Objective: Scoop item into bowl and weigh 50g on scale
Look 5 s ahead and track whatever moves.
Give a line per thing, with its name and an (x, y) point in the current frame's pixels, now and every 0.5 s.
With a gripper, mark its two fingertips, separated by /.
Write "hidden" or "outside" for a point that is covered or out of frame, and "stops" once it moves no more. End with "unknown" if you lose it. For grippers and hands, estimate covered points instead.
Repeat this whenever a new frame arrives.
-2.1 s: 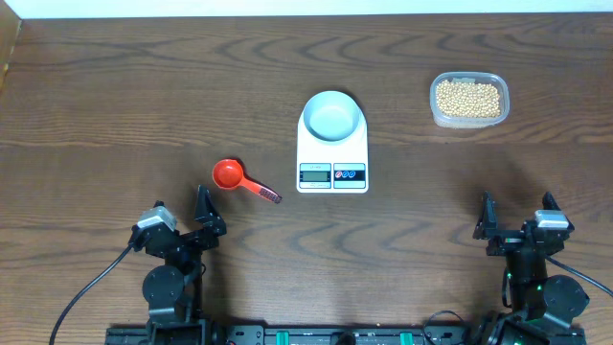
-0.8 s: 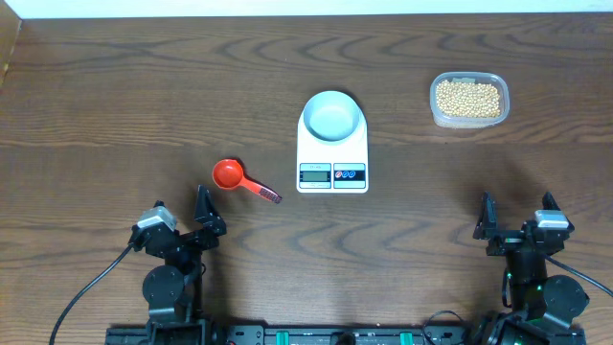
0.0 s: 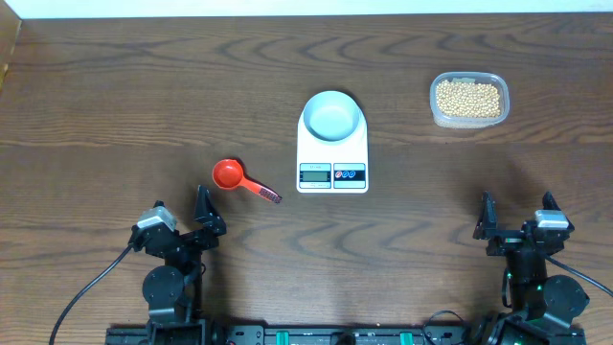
red measuring scoop: (242, 180) (242, 180) (242, 180) (242, 180) (242, 180) (242, 180) (242, 180) (242, 171) (237, 150) (230, 125) (226, 111)
robot's left gripper: (161, 203)/(202, 190) (158, 201)/(199, 188) (155, 183)/(197, 167) (184, 169)/(217, 147) (192, 179)/(210, 158) (190, 190)/(208, 168) (209, 191)/(228, 172) (217, 183)/(218, 182) (207, 127)/(208, 126) (197, 119)/(198, 118) (196, 119)/(197, 118)
robot's right gripper: (487, 193)/(544, 194) (487, 193)/(544, 194) (487, 193)/(544, 195) (487, 193)/(544, 194) (487, 193)/(544, 195) (487, 193)/(544, 194) (487, 193)/(544, 195) (487, 193)/(544, 195) (487, 193)/(544, 194) (486, 192)/(543, 192) (498, 182)/(550, 184)

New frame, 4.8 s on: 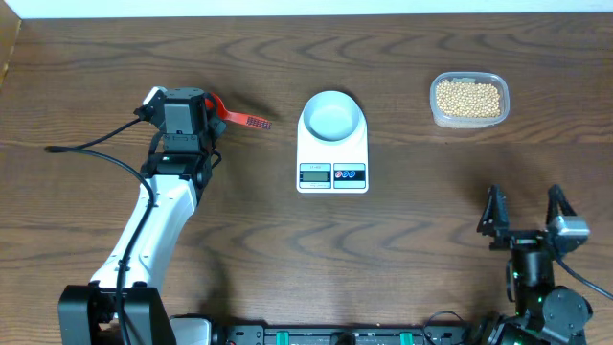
red measuring scoop: (226, 111) (226, 110) (226, 110) (251, 101) (279, 93) (295, 92) (300, 95) (305, 98) (310, 96) (315, 95) (321, 93)
robot's left gripper: (197, 119)/(198, 118) (196, 118)/(197, 117) (197, 117)/(198, 116) (228, 103)/(229, 101) (260, 96)/(261, 95) (274, 90)/(274, 89) (278, 90)/(279, 89) (283, 96)/(283, 95) (290, 99)/(291, 98) (287, 102)/(292, 94) (283, 101)/(290, 93)
robot's right gripper: (496, 185)/(552, 186) (492, 172)/(540, 172) (428, 103)/(467, 95) (371, 96)/(407, 73) (353, 89)/(389, 68) (340, 99)/(359, 85) (325, 113)/(339, 100) (324, 113)/(332, 104) (328, 109)/(328, 109) (329, 108)/(329, 108) (340, 100)/(340, 100)

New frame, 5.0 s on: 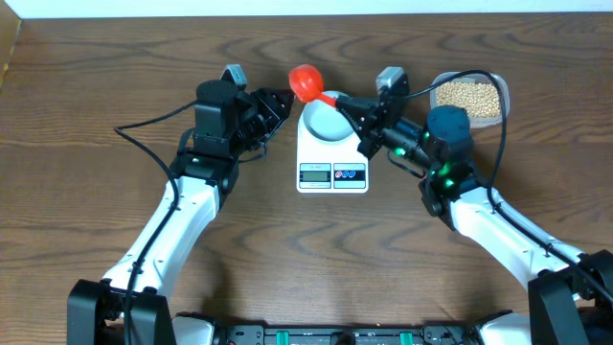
red measuring scoop: (321, 93) (369, 73) (417, 49) (453, 26) (465, 20) (465, 22) (463, 26) (458, 31) (456, 35) stops
robot's left gripper: (283, 101)/(290, 93) (274, 115)/(291, 110) (246, 138)/(277, 129) (264, 153)/(297, 162) (301, 150)/(316, 160) (318, 162)/(319, 164) (319, 163)/(320, 164) (339, 146)/(339, 147) (339, 161)/(339, 162) (335, 167)/(335, 168) (325, 163)/(326, 164)
robot's right gripper: (340, 100)/(340, 100) (385, 75)/(385, 75) (449, 60)/(449, 60) (473, 43)/(473, 43) (480, 40)/(480, 40) (480, 40)/(480, 40) (478, 43)/(478, 43) (472, 48)/(472, 48) (469, 51)/(469, 51) stops

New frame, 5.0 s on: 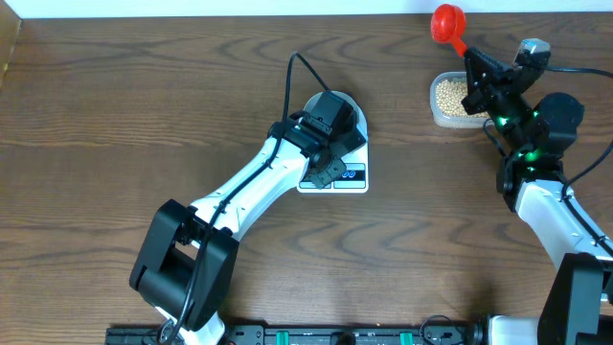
red measuring scoop: (456, 37) (468, 26) (494, 6) hidden hidden hidden hidden (483, 0) stops
robot's left gripper: (325, 163)/(326, 164) (314, 151)/(315, 152) (310, 146)/(310, 148) (309, 135)/(310, 136) (352, 187)/(352, 188) (337, 157)/(338, 159) (343, 166)/(344, 167) (346, 163)/(347, 164) (344, 164)/(345, 165) (340, 172)/(341, 173) (340, 174)/(341, 175)
robot's right gripper: (469, 52)/(469, 52) (462, 57)/(462, 57) (510, 24)/(510, 24) outside outside (497, 0)/(497, 0) stops

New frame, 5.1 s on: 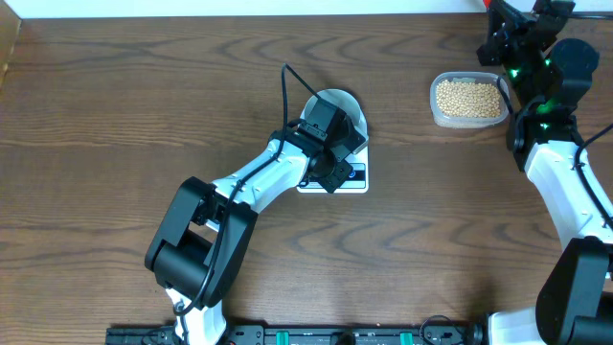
red measuring scoop: (482, 0) (482, 0) hidden hidden (519, 0) (511, 0) (500, 0) (495, 0) (489, 0) (487, 0) (484, 0)
robot's left gripper: (341, 173)/(342, 174) (342, 163)/(343, 164) (286, 128)/(287, 129) (190, 92)/(192, 93) (172, 93)/(174, 93) (285, 123)/(286, 124) (325, 151)/(326, 152) (344, 163)/(345, 164) (345, 168)/(346, 169) stops
robot's right gripper: (495, 3)/(495, 3) (495, 3)/(495, 3) outside outside (531, 1)/(531, 1) outside (512, 0)/(512, 0) (508, 1)/(508, 1) (503, 2)/(503, 2) (499, 5)/(499, 5) (498, 6)/(498, 6)

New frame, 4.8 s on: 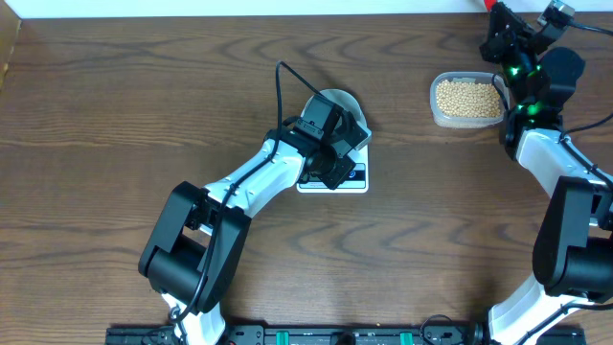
red measuring scoop: (485, 0) (484, 0) (482, 0) (480, 0) (479, 0) (478, 0) (478, 0) (478, 0) (463, 5) (440, 19) (441, 19)
robot's left gripper: (347, 168)/(348, 169) (346, 171)/(347, 172) (344, 172)/(345, 173) (340, 171)/(341, 172) (344, 173)/(345, 174) (343, 175)/(344, 176) (343, 175)/(344, 176) (334, 162)/(335, 163) (287, 87)/(289, 88) (189, 70)/(235, 77) (189, 69)/(235, 76)
robot's right gripper: (498, 6)/(498, 6) (498, 7)/(498, 7) (496, 7)/(496, 7) (495, 8)/(495, 8) (495, 9)/(495, 9) (494, 11)/(494, 11) (494, 11)/(494, 11) (494, 11)/(494, 11) (478, 15)/(478, 15) (456, 30)/(456, 30) (457, 29)/(457, 29)

